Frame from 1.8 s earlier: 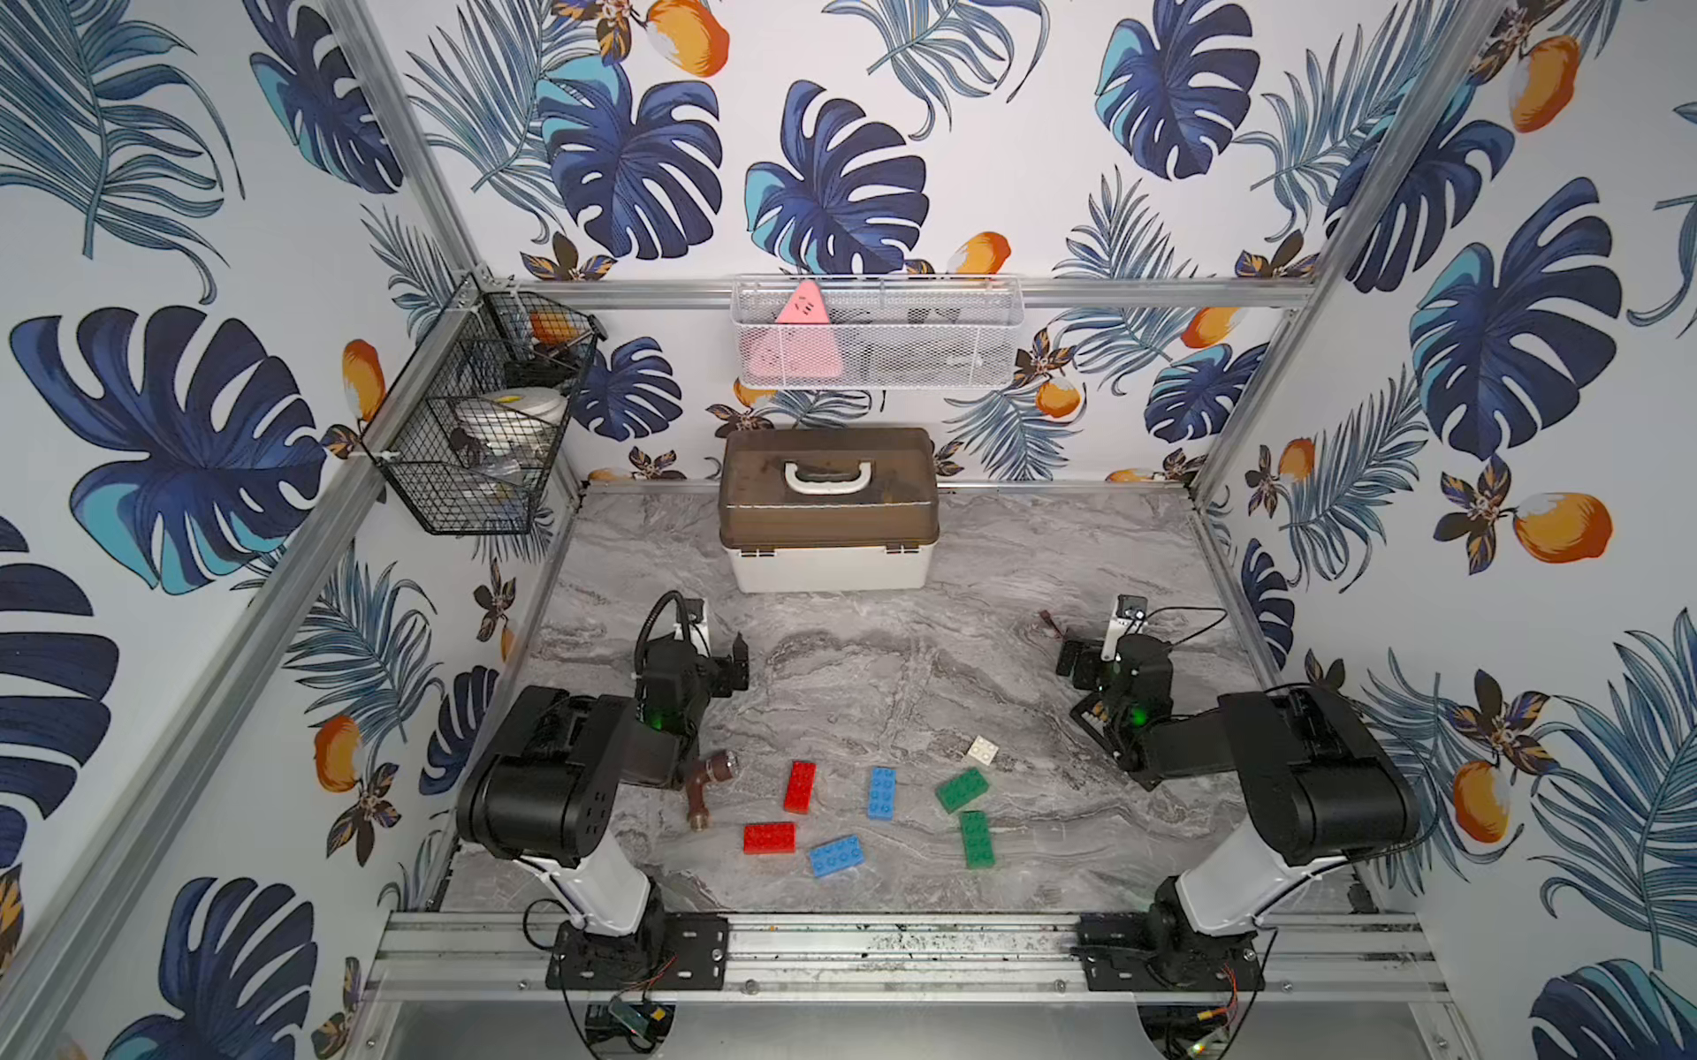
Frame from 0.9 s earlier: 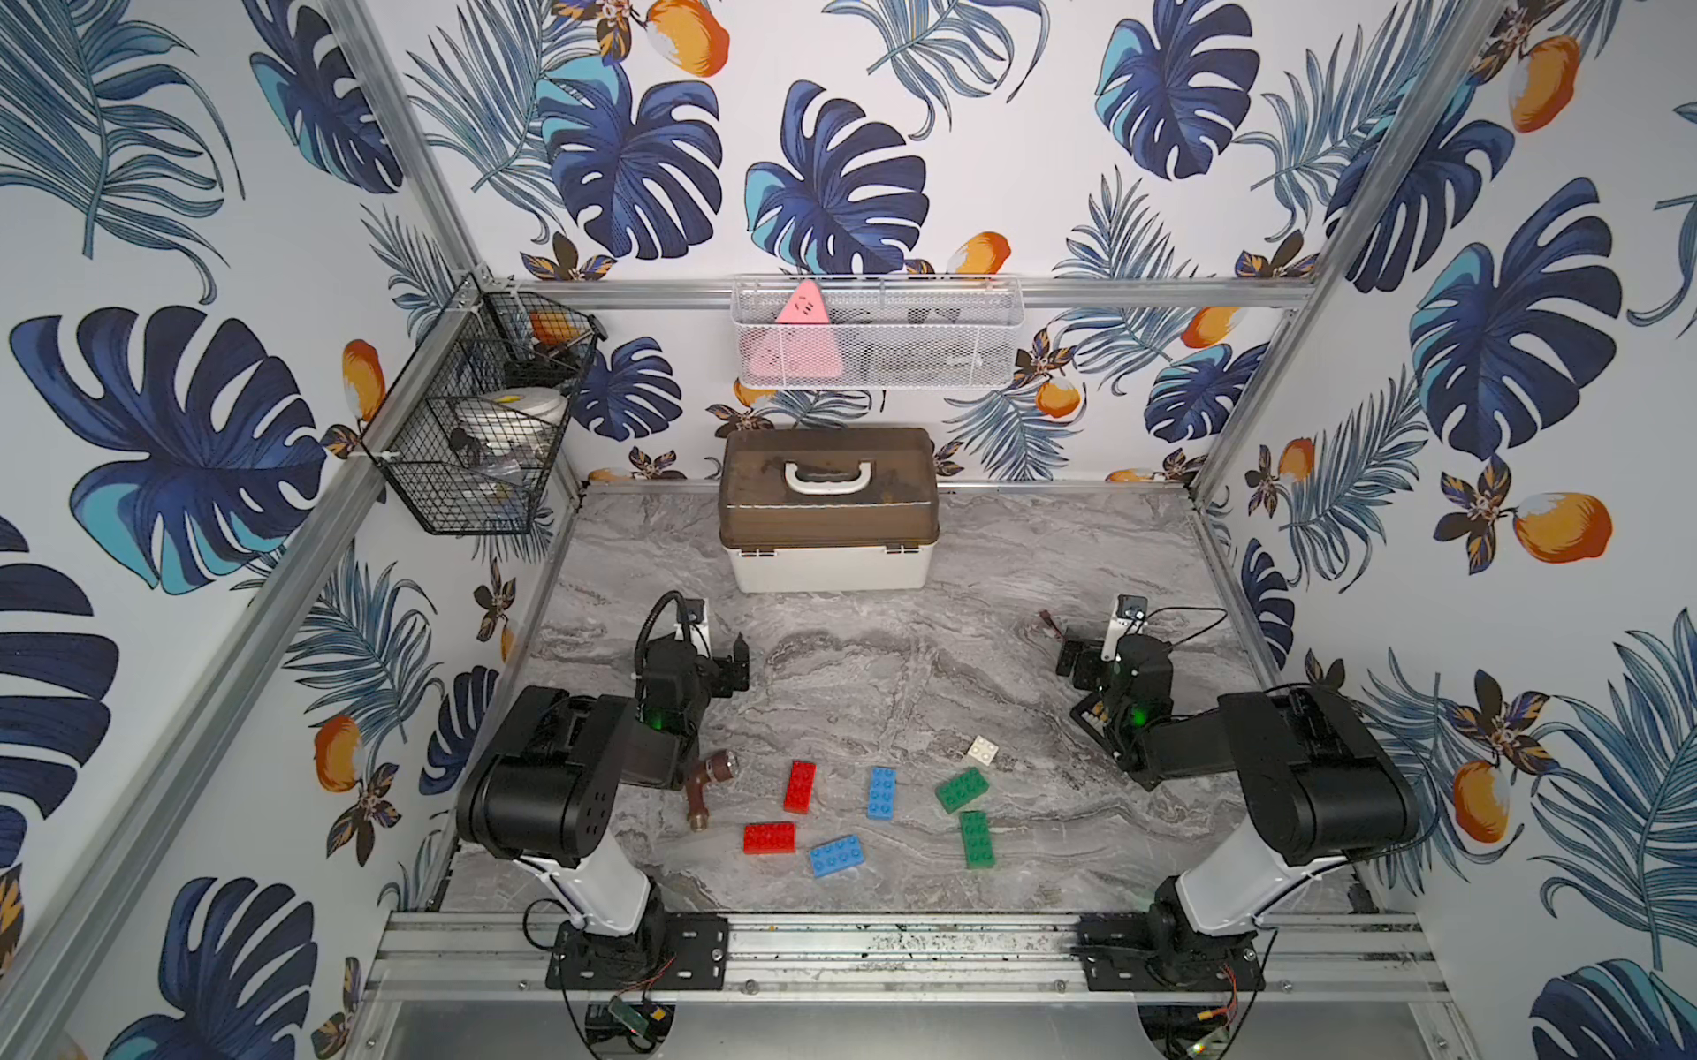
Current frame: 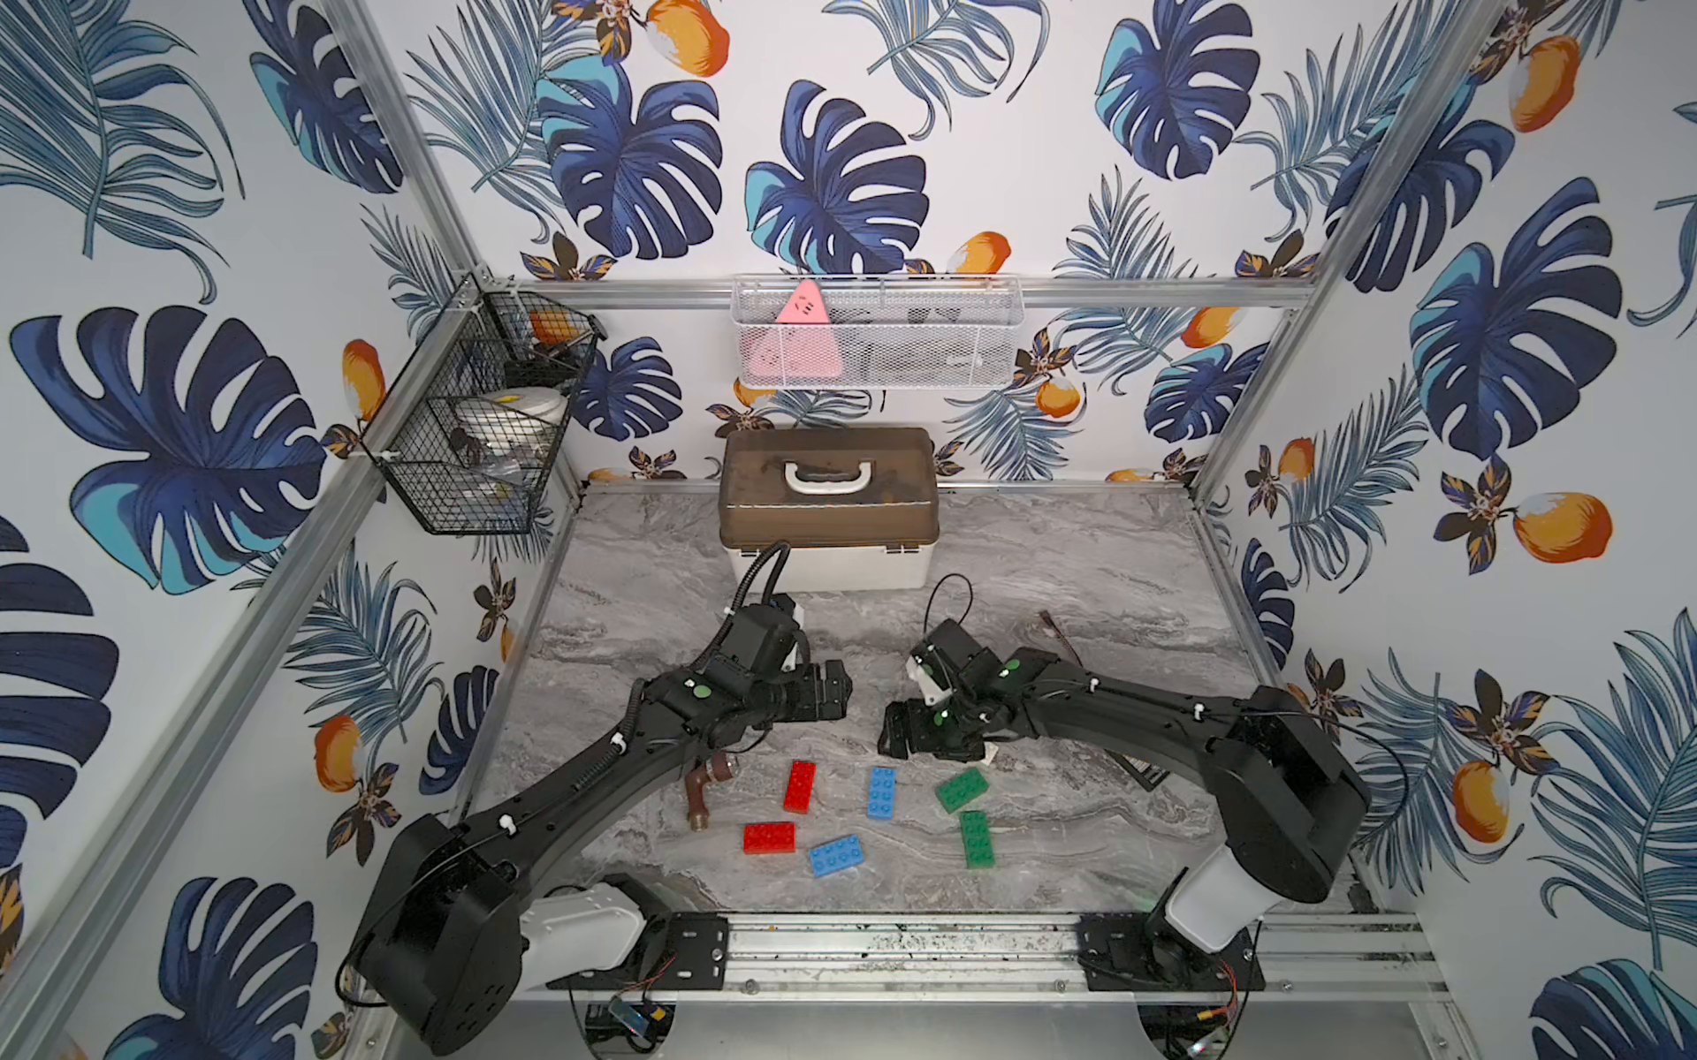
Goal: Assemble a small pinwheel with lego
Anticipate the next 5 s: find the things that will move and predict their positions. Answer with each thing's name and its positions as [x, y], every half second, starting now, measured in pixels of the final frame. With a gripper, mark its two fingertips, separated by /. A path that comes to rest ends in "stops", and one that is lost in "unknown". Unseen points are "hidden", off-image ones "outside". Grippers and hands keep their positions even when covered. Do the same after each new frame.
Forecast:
blue lego brick: [880, 792] [880, 792] [871, 738] [862, 705] stops
blue lego brick: [835, 853] [835, 853] [835, 853] [835, 853] [835, 853] [830, 853] [825, 852] [872, 787] [901, 732] [897, 720] [895, 715]
robot's left gripper: [788, 689]/[851, 685] [744, 731]/[805, 711] [753, 740]/[806, 708] [754, 756]/[804, 718] [751, 749]/[799, 709] [736, 760]/[774, 711] [716, 756]/[754, 708] [751, 738]/[790, 698] [773, 732]/[811, 695] stops
robot's right gripper: [880, 747]/[931, 749] [864, 801]/[899, 800] [868, 729]/[884, 720] [853, 717]/[860, 701] [856, 745]/[866, 708] [843, 865]/[839, 819] [834, 877]/[829, 845] [891, 775]/[896, 755] [891, 741]/[899, 723] [888, 724]/[896, 707] [883, 724]/[904, 686]

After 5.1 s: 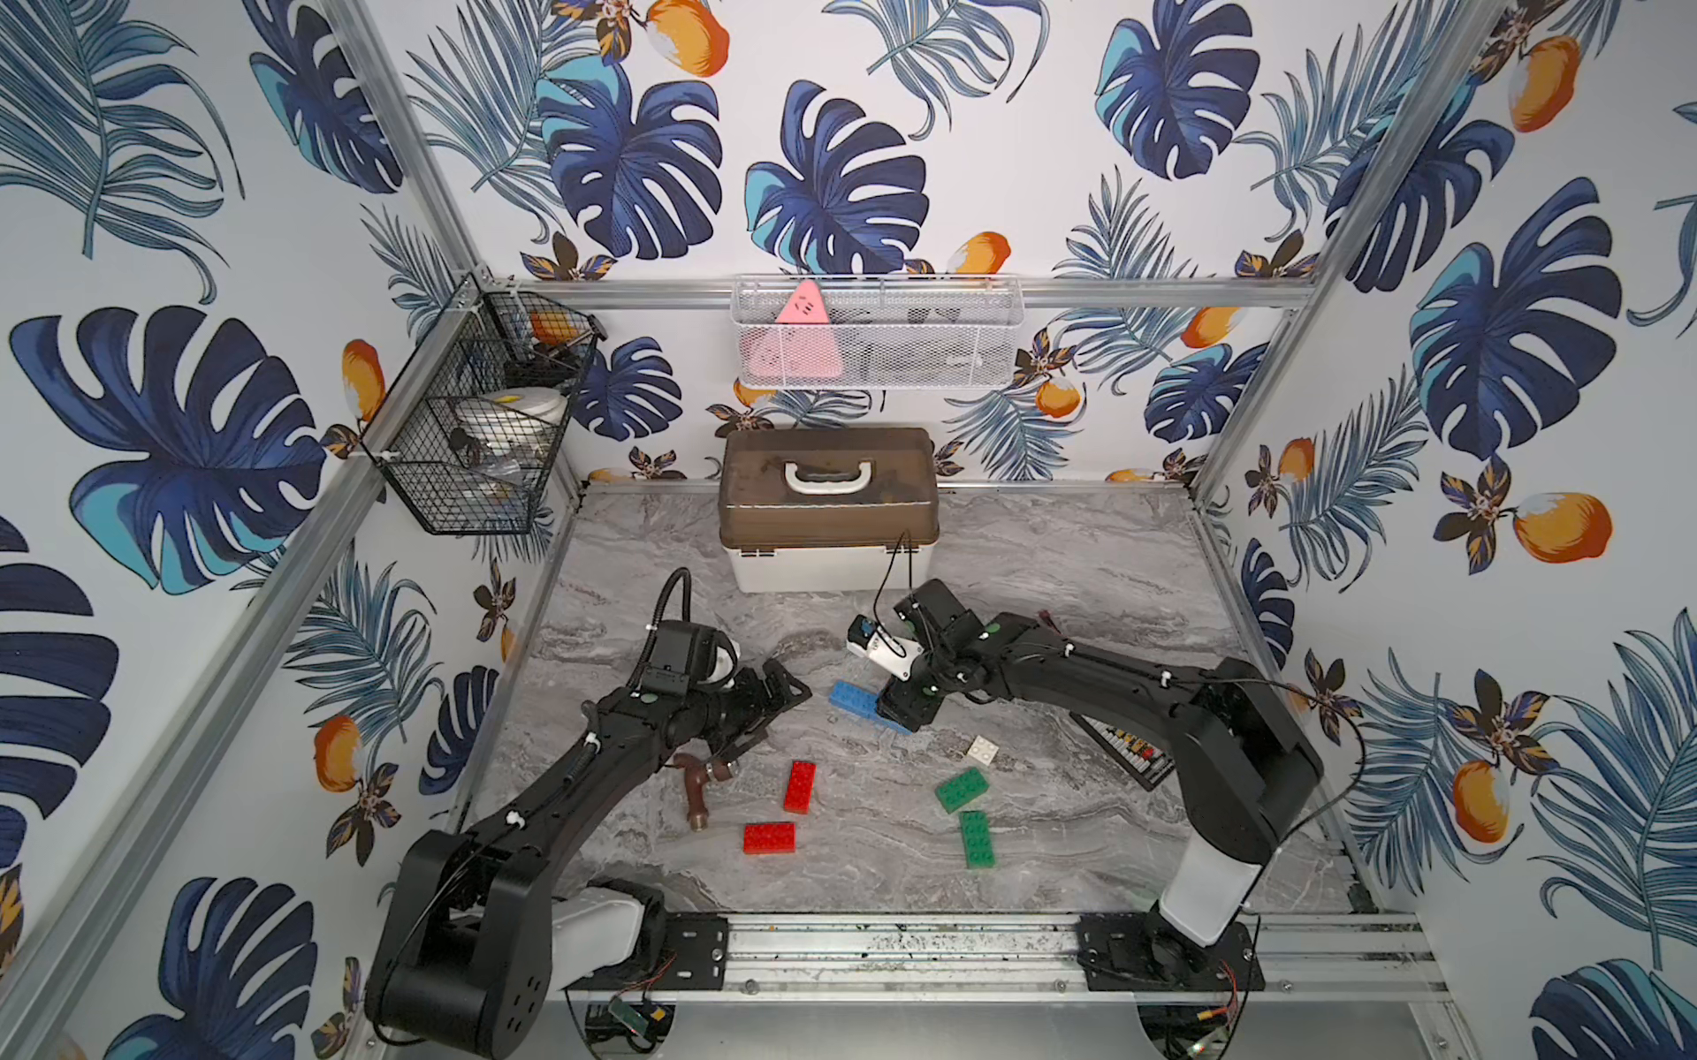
red lego brick: [798, 784] [798, 784] [798, 784] [798, 784] [798, 784] [798, 784] [845, 746] [901, 684] [891, 689] stops
robot's left gripper: [766, 732]/[810, 693] [728, 731]/[775, 693] [704, 744]/[750, 700] [710, 765]/[747, 717] [716, 770]/[749, 721] [717, 772]/[748, 723] [726, 755]/[753, 709] [796, 727]/[826, 686] stops
robot's right gripper: [879, 712]/[901, 673] [882, 678]/[931, 645] [805, 778]/[853, 763] [776, 793]/[819, 785] [768, 785]/[796, 772] [779, 782]/[799, 772] [827, 735]/[847, 724] [883, 679]/[897, 665] [878, 692]/[888, 676] stops

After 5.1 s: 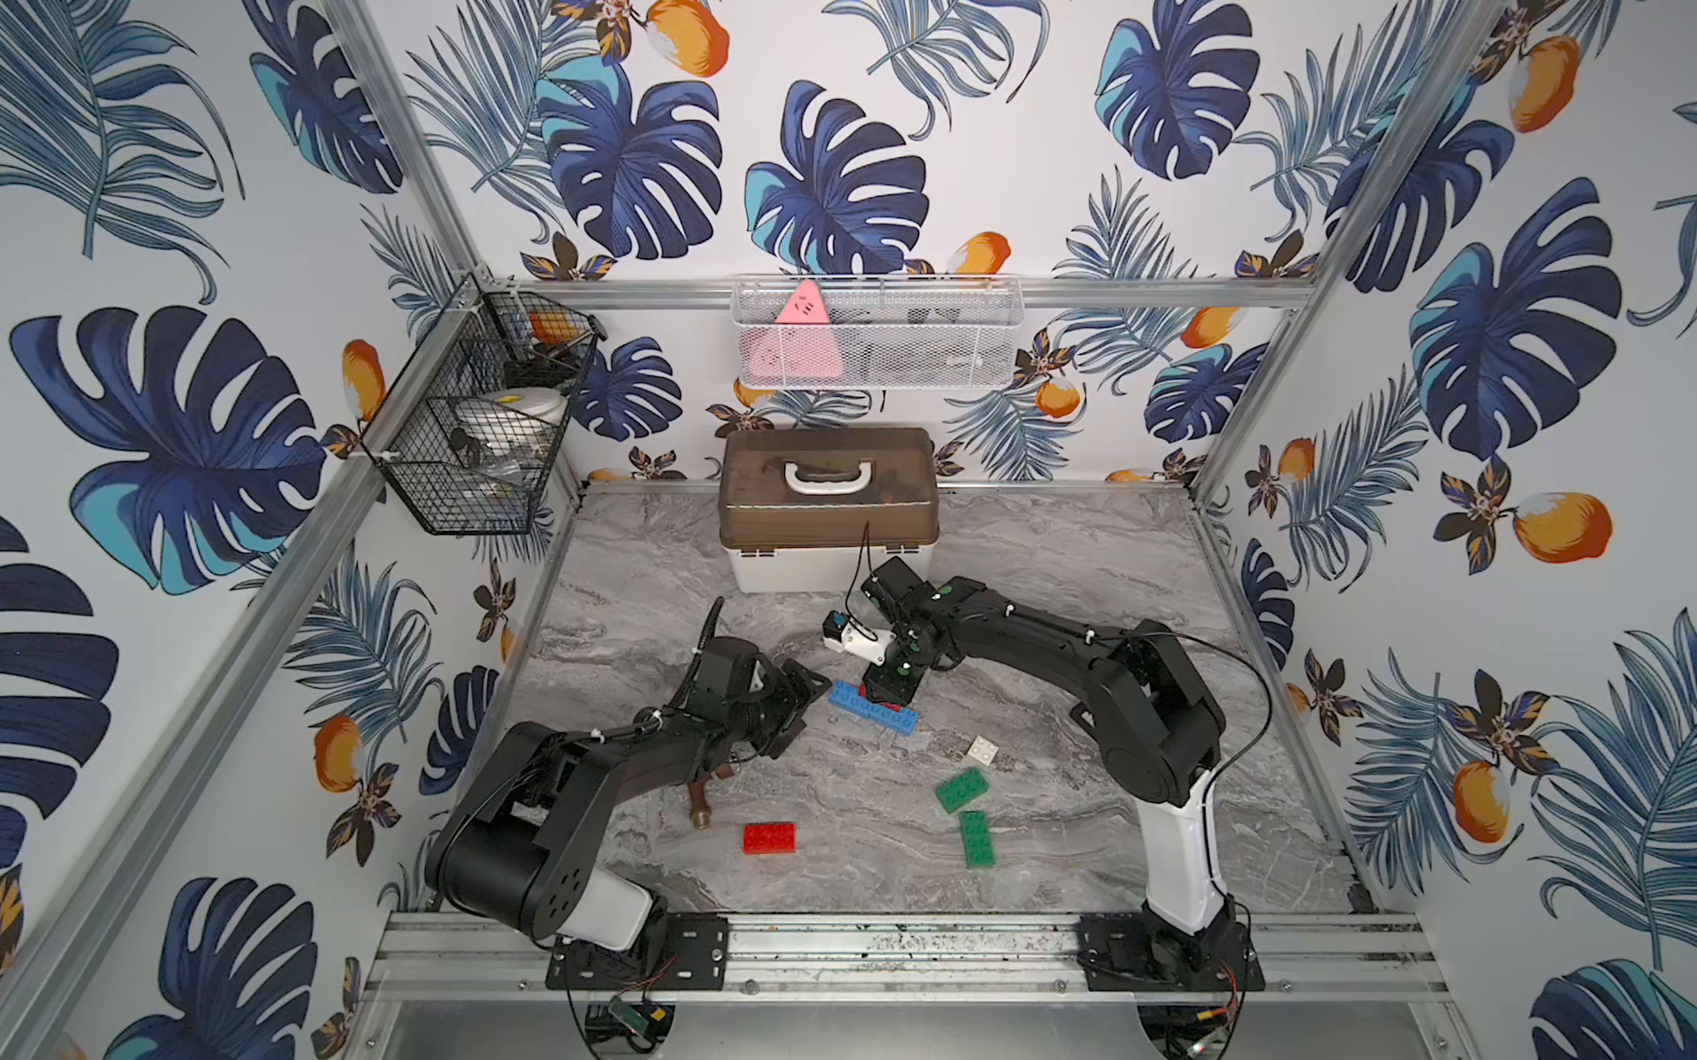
red lego brick: [769, 837] [769, 837] [769, 837] [769, 837] [769, 837] [769, 839] [769, 851] [769, 831] [789, 770] [815, 716] [837, 674]
robot's left gripper: [804, 723]/[830, 683] [805, 723]/[831, 683] [795, 714]/[827, 671] [783, 754]/[819, 705] [765, 772]/[807, 724] [732, 873]/[762, 813] [751, 885]/[770, 833] [753, 840]/[763, 818] [777, 741]/[793, 724] [819, 675]/[838, 666] [828, 669]/[847, 662]
robot's right gripper: [871, 698]/[880, 682] [871, 705]/[879, 688] [871, 709]/[879, 693] [870, 700]/[878, 684] [867, 679]/[892, 645] [886, 733]/[914, 705] [875, 785]/[902, 757] [878, 770]/[903, 755] [888, 729]/[914, 721] [893, 708]/[914, 701] [849, 691]/[858, 689]

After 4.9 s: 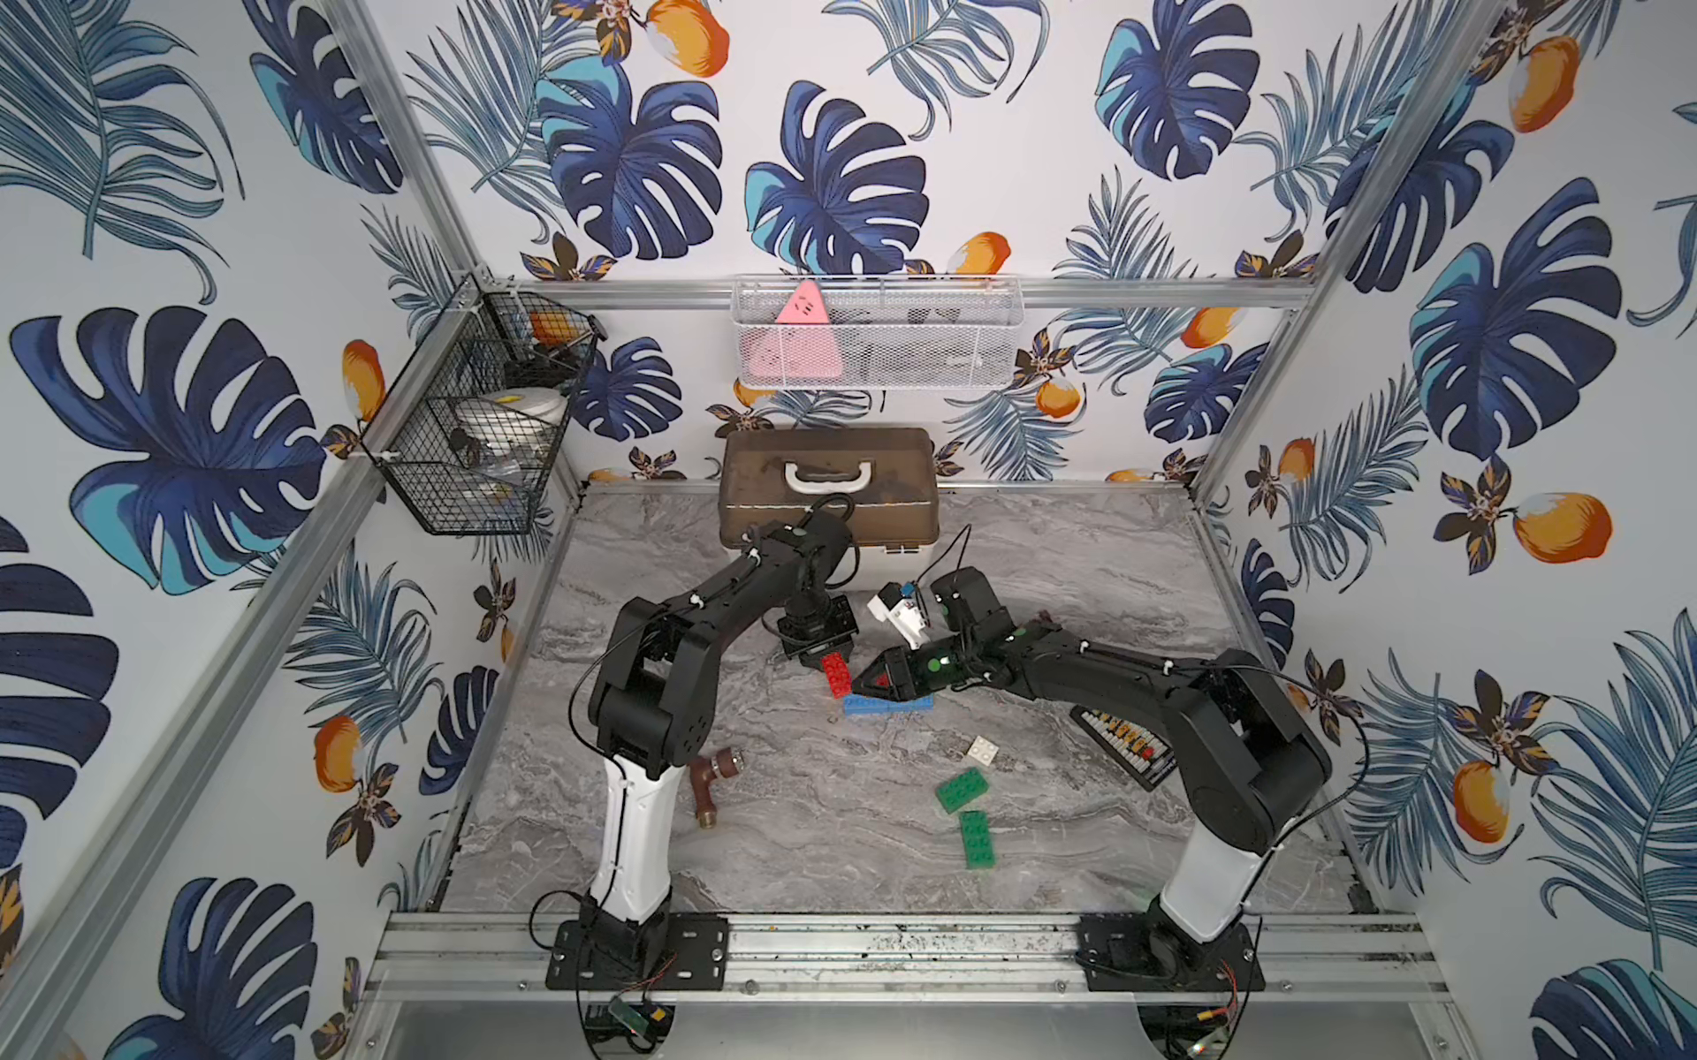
red lego brick: [835, 673] [845, 679] [852, 683] [856, 685] stops
robot's left gripper: [826, 667]/[846, 659] [840, 677]/[860, 670] [842, 676]/[862, 670] [846, 680]/[866, 673] stops

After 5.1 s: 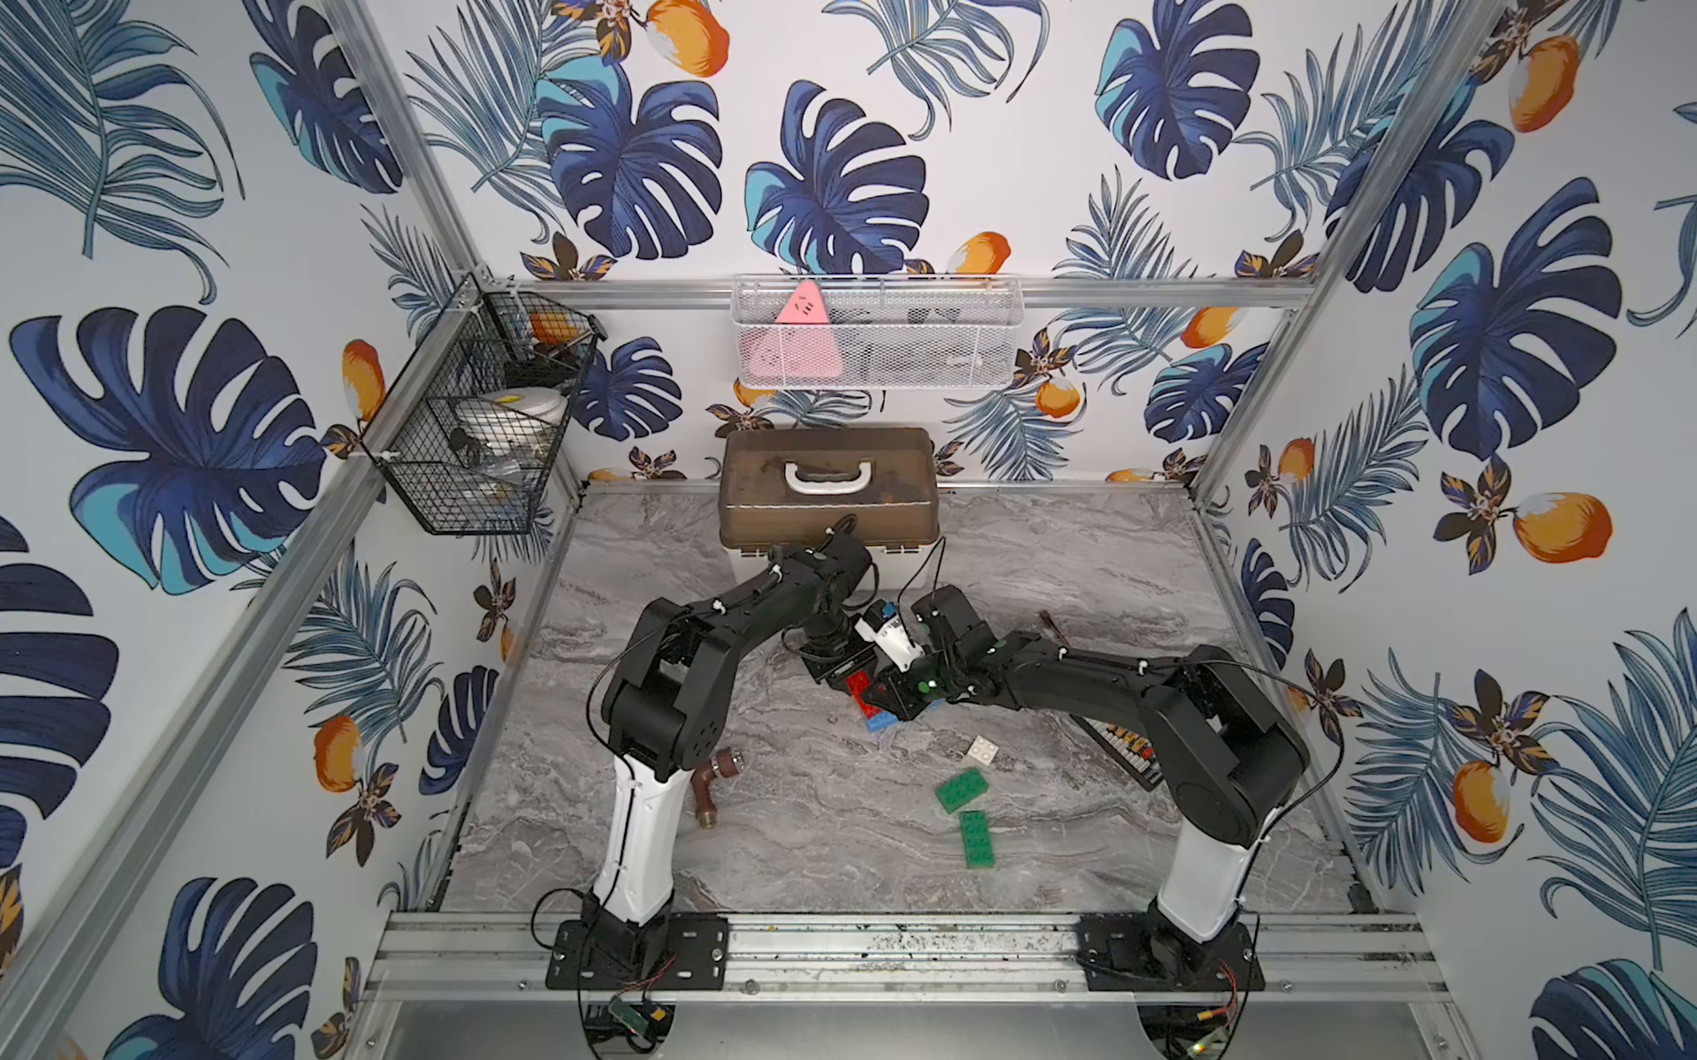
robot's left gripper: [853, 689]/[871, 678] [859, 691]/[877, 679] [859, 685]/[877, 673] [865, 686]/[883, 675] [865, 691]/[884, 682] [877, 676]/[896, 666] [873, 670]/[892, 661] [873, 670]/[893, 663] stops
robot's right gripper: [866, 704]/[872, 699] [868, 712]/[874, 706] [879, 713]/[884, 709] [881, 712]/[886, 710] [878, 718]/[883, 719] [887, 716]/[892, 717] [890, 701]/[895, 703] stops

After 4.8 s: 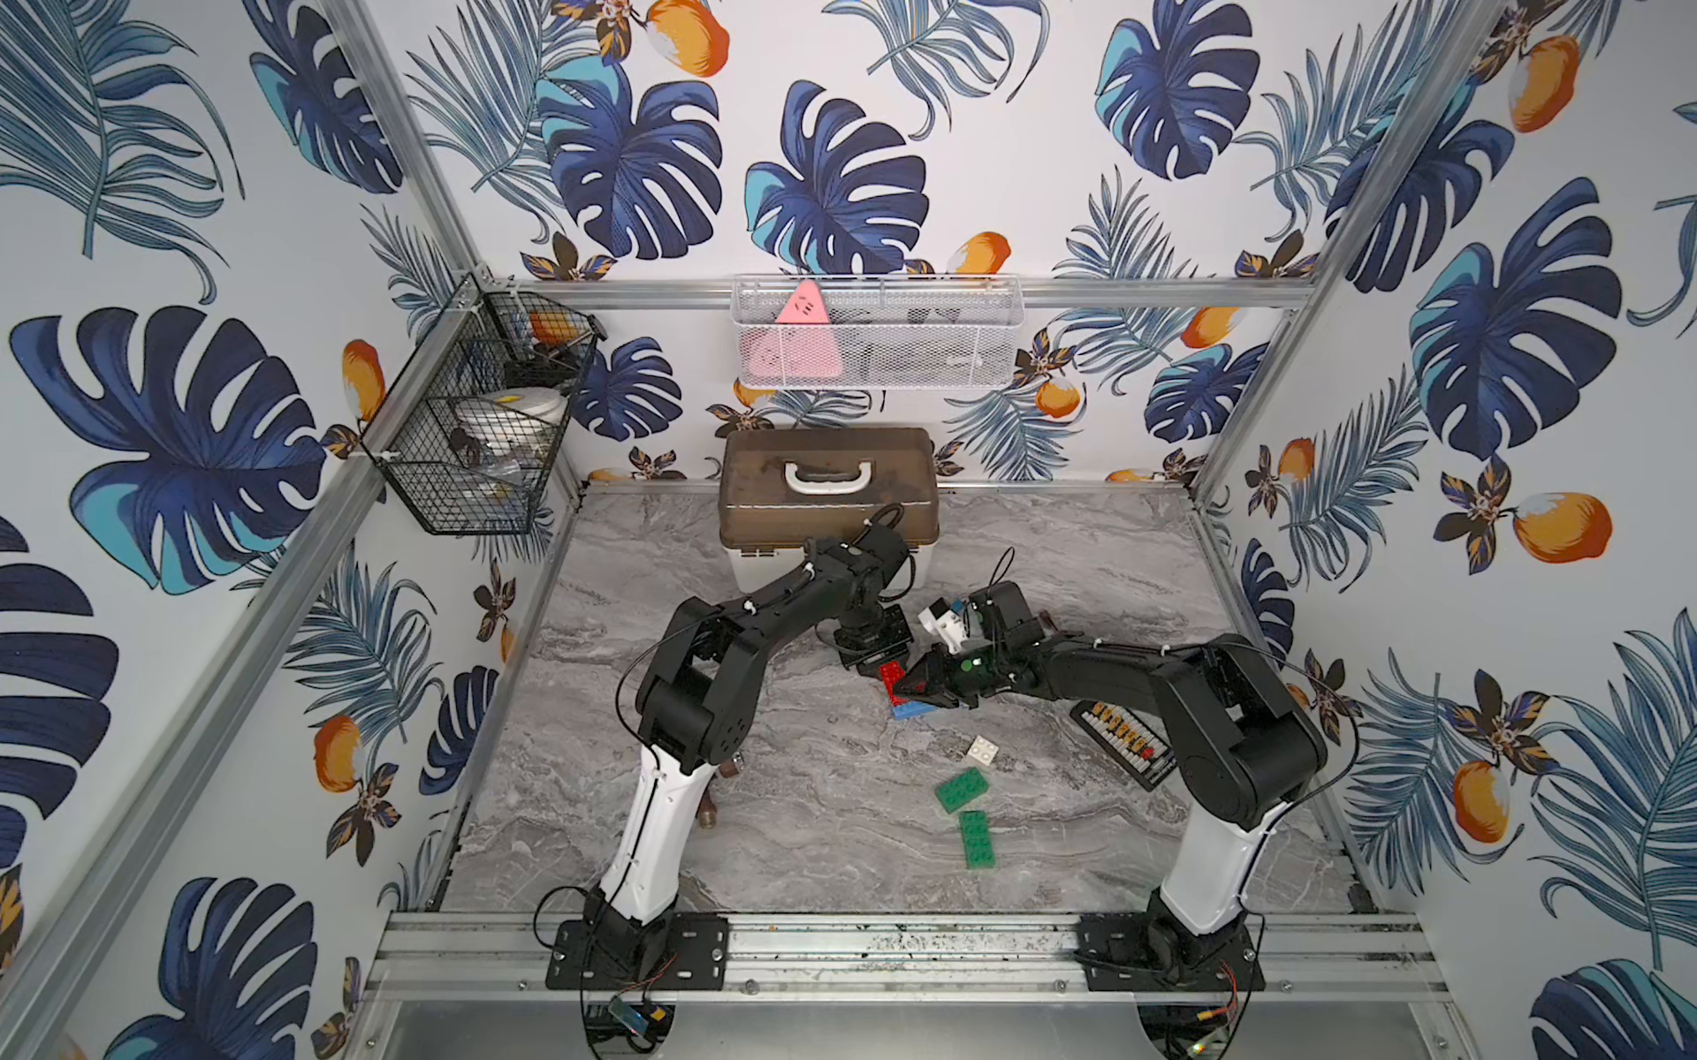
green lego brick: [960, 787] [960, 787] [960, 787] [960, 787] [960, 787] [961, 787] [965, 787] [942, 764] [902, 721] [898, 707] [897, 701]
robot's left gripper: [884, 675]/[902, 667] [870, 675]/[909, 659] [852, 617]/[900, 611] [917, 725]/[948, 773] [927, 758]/[953, 813] [936, 771]/[955, 816] [947, 777]/[961, 811] [945, 735]/[953, 755] [891, 719]/[895, 739] [883, 699]/[887, 719] [888, 696]/[891, 715]
robot's right gripper: [898, 692]/[902, 695] [902, 691]/[906, 694] [895, 655]/[900, 662] [947, 605]/[957, 612] [1010, 628]/[1024, 635] [1010, 631]/[1019, 637] [1008, 641]/[1014, 646] [997, 655]/[1004, 660] [928, 697]/[938, 700] [924, 707]/[935, 710] [914, 707]/[923, 710]

